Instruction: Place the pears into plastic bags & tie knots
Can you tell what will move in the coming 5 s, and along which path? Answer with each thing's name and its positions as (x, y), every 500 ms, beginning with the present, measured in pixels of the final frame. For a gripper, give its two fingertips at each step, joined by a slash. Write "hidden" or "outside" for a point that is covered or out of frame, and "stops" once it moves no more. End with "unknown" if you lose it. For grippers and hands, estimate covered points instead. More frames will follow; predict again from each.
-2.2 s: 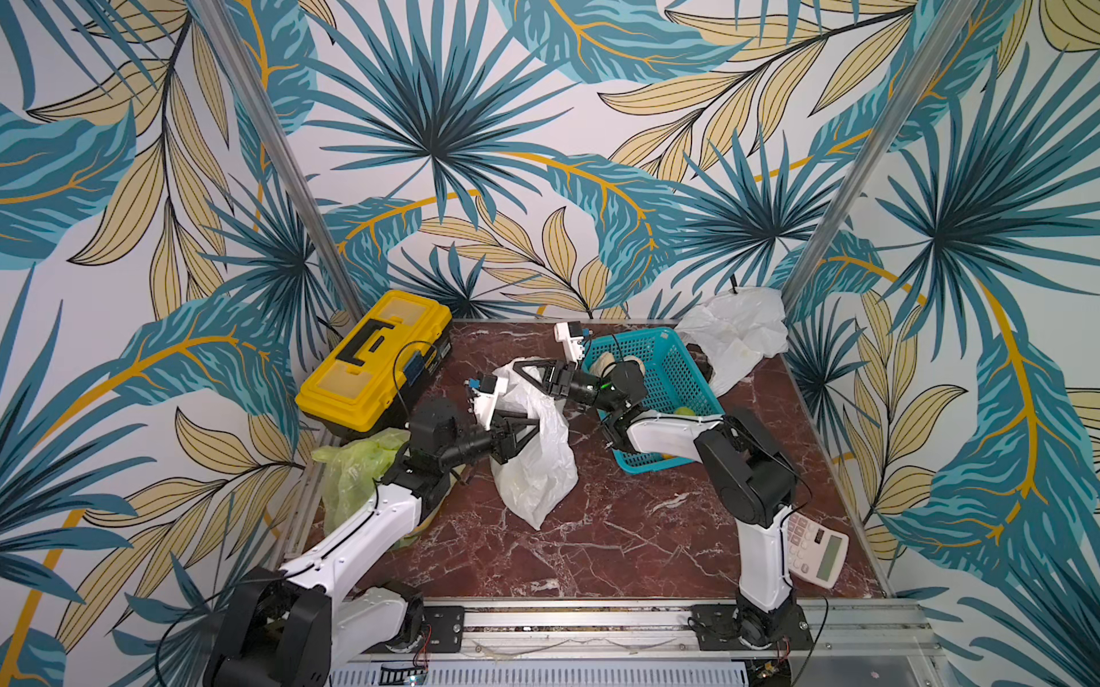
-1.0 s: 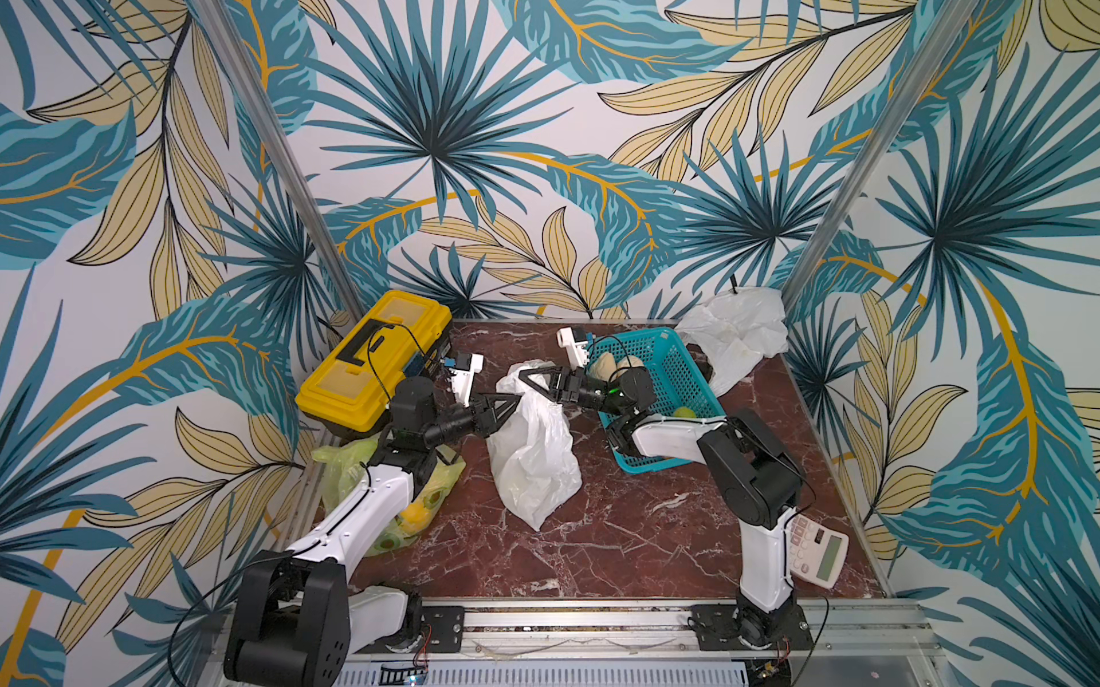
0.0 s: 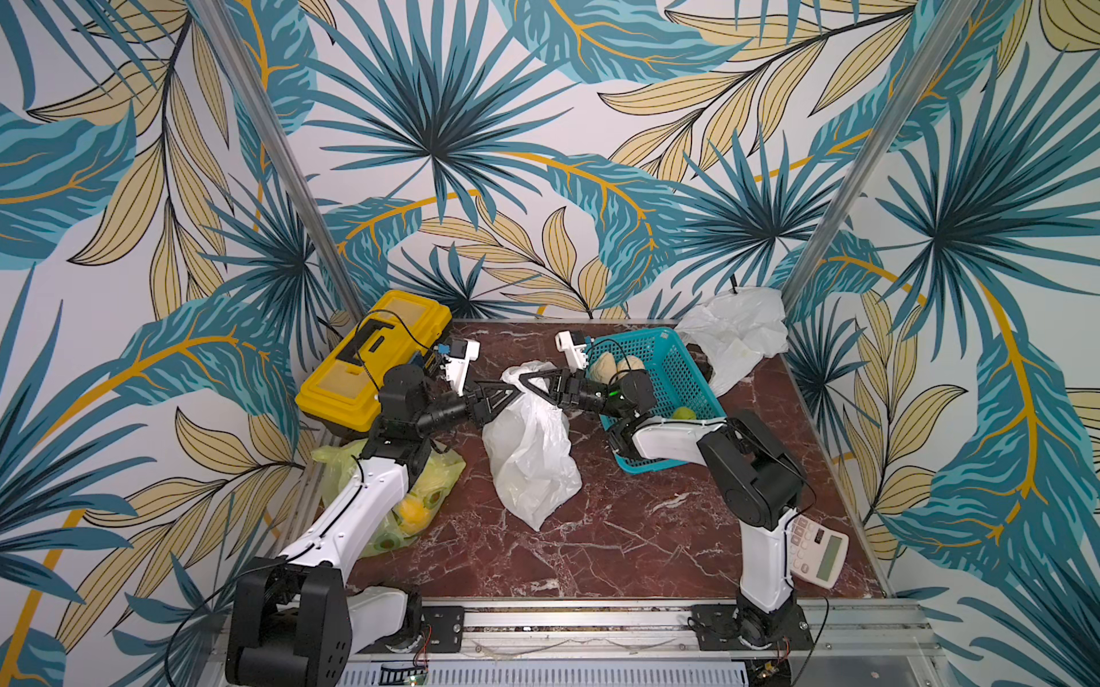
robot's right gripper: (519, 378)/(519, 379) (524, 380)/(522, 382) (567, 386)/(569, 390) (549, 422)/(559, 421) (505, 432)/(518, 428) (549, 426)/(563, 423) (517, 417)/(531, 416) (519, 420)/(531, 420) (529, 425)/(541, 426) (514, 428)/(525, 428) (562, 424)/(562, 423)

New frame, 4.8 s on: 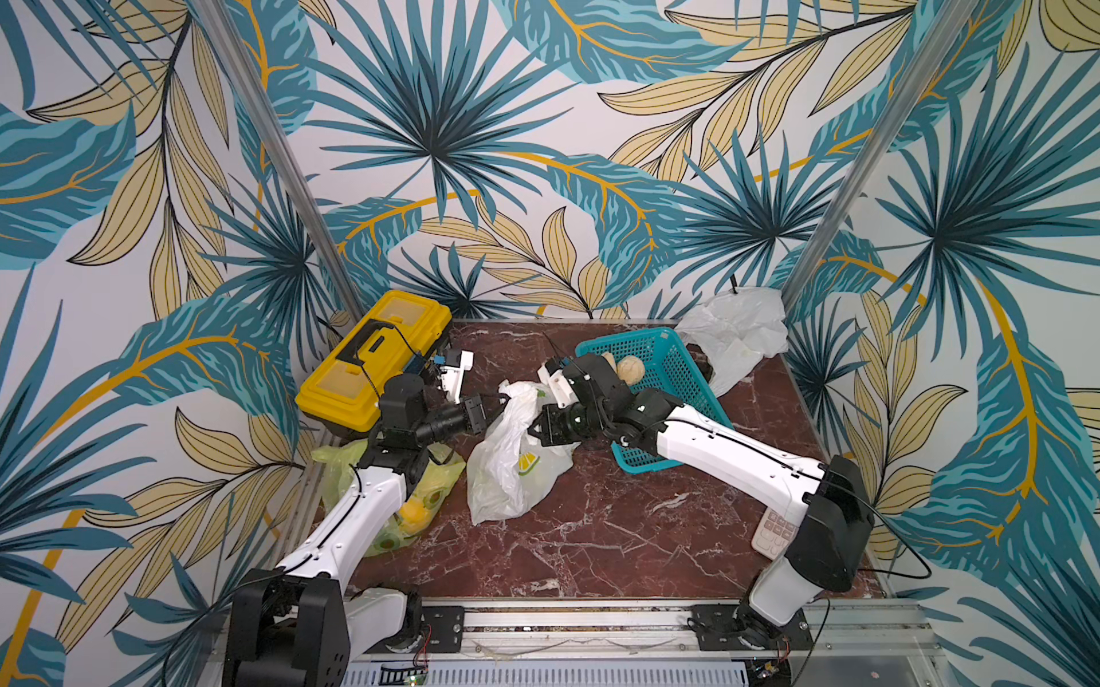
robot's right gripper: (529, 430)/(529, 430) (576, 420)/(577, 420) (565, 425)/(577, 424) (536, 401)/(560, 400) (527, 408)/(531, 408) (522, 403)/(524, 403) (519, 402)/(521, 402) (518, 399)/(519, 400) (522, 399)/(533, 403) (559, 440)/(566, 441) (491, 447)/(504, 445)

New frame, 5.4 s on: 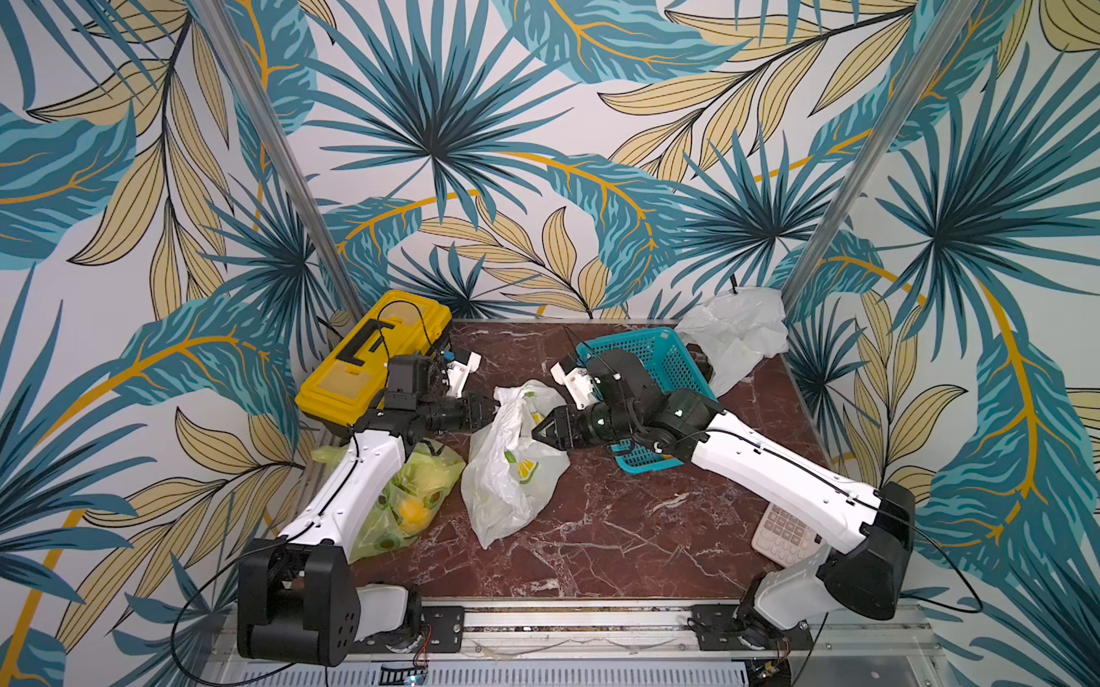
robot's left gripper: (507, 408)/(507, 408) (506, 408)/(507, 408) (504, 411)/(504, 411) (500, 414)/(500, 414) (516, 403)/(516, 403) (520, 396)/(527, 396) (511, 405)/(521, 404) (504, 390)/(508, 389) (526, 382)/(531, 380) (495, 387)/(502, 386) (499, 402)/(508, 400)
robot's right gripper: (533, 435)/(545, 434) (503, 437)/(515, 440) (561, 424)/(561, 424) (563, 423)/(567, 423) (530, 399)/(553, 399) (526, 405)/(529, 406) (520, 399)/(522, 400) stops

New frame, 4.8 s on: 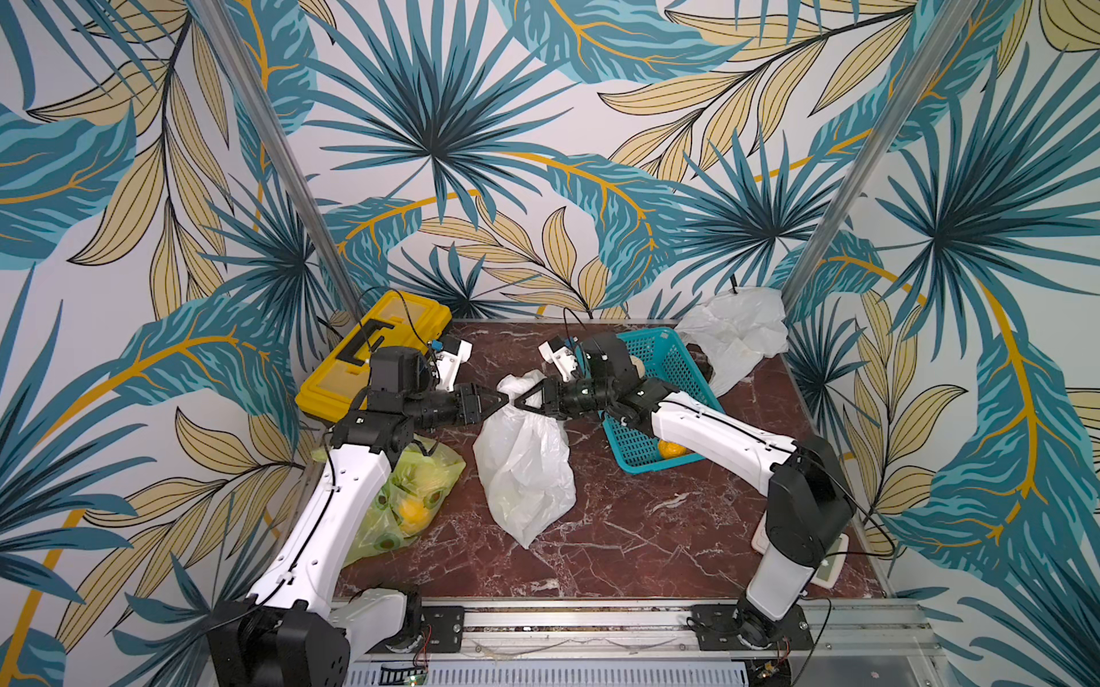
robot's left gripper: (498, 400)/(507, 398) (510, 397)/(511, 397) (510, 401)/(511, 402) (509, 405)/(510, 405) (508, 406)/(509, 406) (503, 403)/(504, 403) (503, 412)/(504, 412) (501, 414)/(502, 414) stops
robot's right gripper: (515, 403)/(520, 405) (511, 405)/(517, 407) (510, 378)/(520, 391) (525, 385)/(530, 388) (539, 386)/(555, 393) (569, 431)/(585, 433) (502, 446)/(524, 442) (524, 450)/(546, 446) (499, 439)/(520, 438) (514, 442)/(516, 442) (556, 434)/(556, 434)

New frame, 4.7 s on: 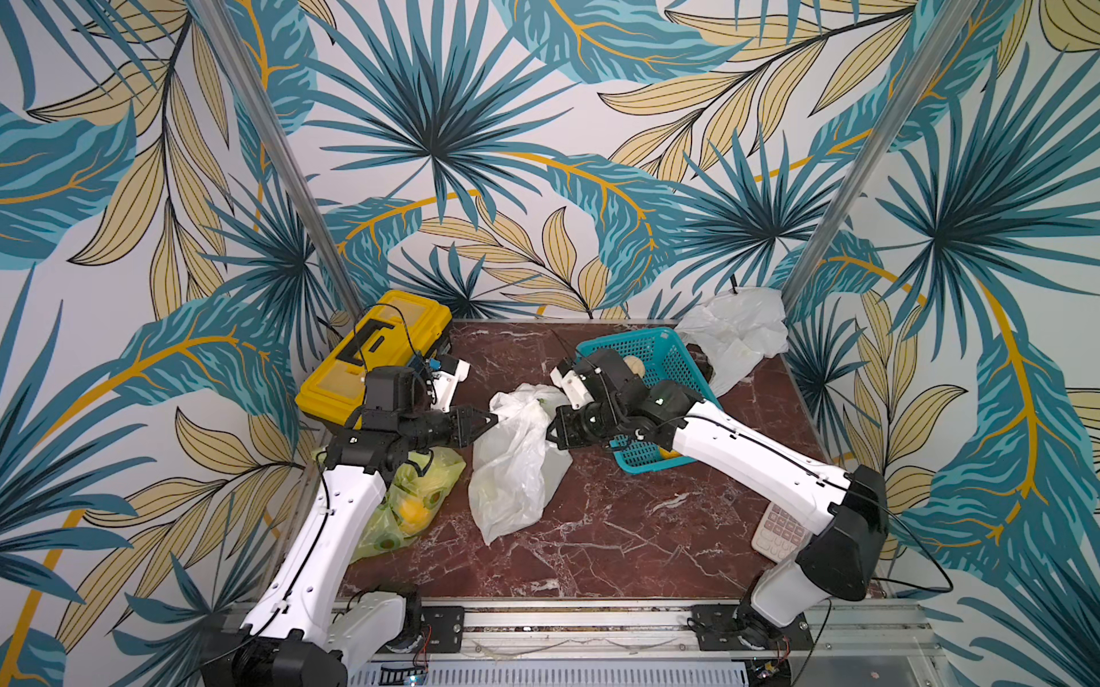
robot's left gripper: (494, 417)/(494, 417) (496, 421)/(496, 421) (506, 420)/(506, 420) (504, 412)/(512, 413) (484, 407)/(494, 407) (483, 398)/(495, 396) (505, 404)/(514, 402) (475, 386)/(488, 381) (495, 387)/(499, 385) stops
robot's right gripper: (547, 435)/(548, 435) (561, 442)/(566, 442) (550, 411)/(573, 414) (522, 414)/(525, 415) (513, 404)/(515, 405) (511, 401)/(512, 402) (506, 393)/(506, 393) (510, 398)/(510, 398) (510, 397)/(510, 399) (559, 413)/(565, 417) (542, 441)/(554, 444)

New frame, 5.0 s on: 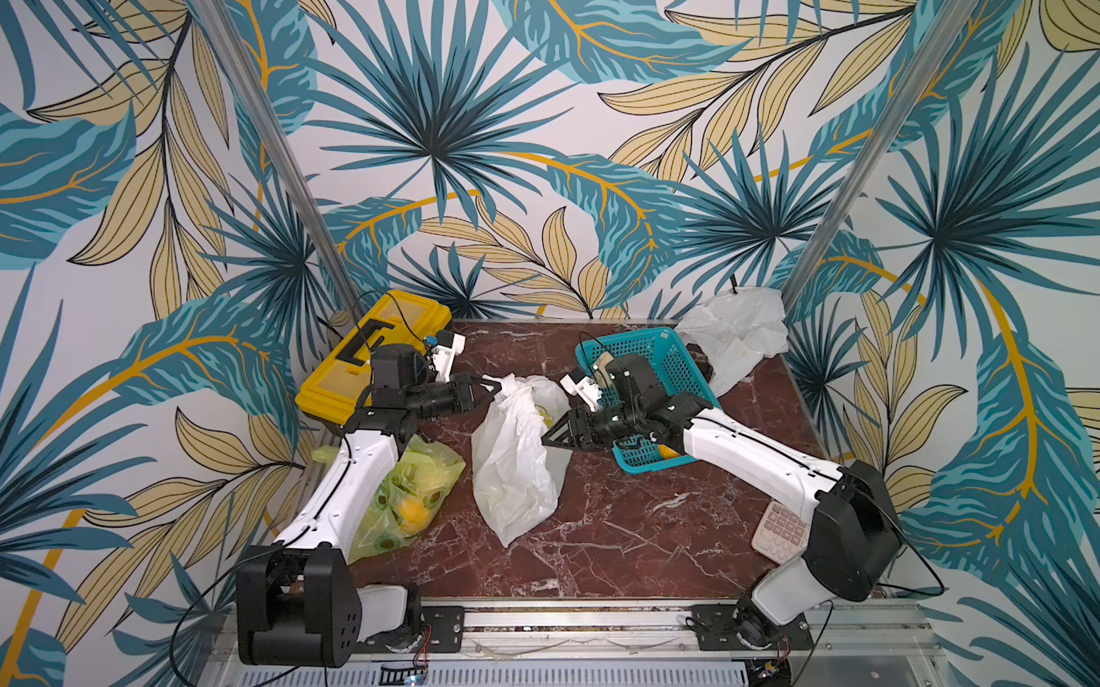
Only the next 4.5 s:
filled white plastic bag: (519, 457) (519, 459) (524, 461) (508, 430) (490, 398) stops
empty white plastic bag: (734, 333) (734, 333) (734, 333) (734, 333) (734, 333) (733, 333) (709, 333) (656, 334) (603, 335) (579, 351)
robot's left gripper: (500, 386)/(500, 386) (496, 389)/(496, 389) (473, 415)/(474, 415) (442, 375)/(443, 375) (408, 351)/(440, 342) (418, 343)/(454, 328) (394, 342)/(437, 330) (463, 351)/(498, 349) (473, 369)/(507, 361) (477, 355)/(510, 350)
robot's right gripper: (542, 441)/(554, 444) (539, 437)/(539, 437) (594, 451)/(594, 451) (570, 409)/(570, 409) (584, 381)/(608, 385) (744, 336)/(779, 352) (745, 355)/(745, 356) (740, 304)/(740, 304) (630, 315)/(630, 315) (600, 323)/(599, 324)

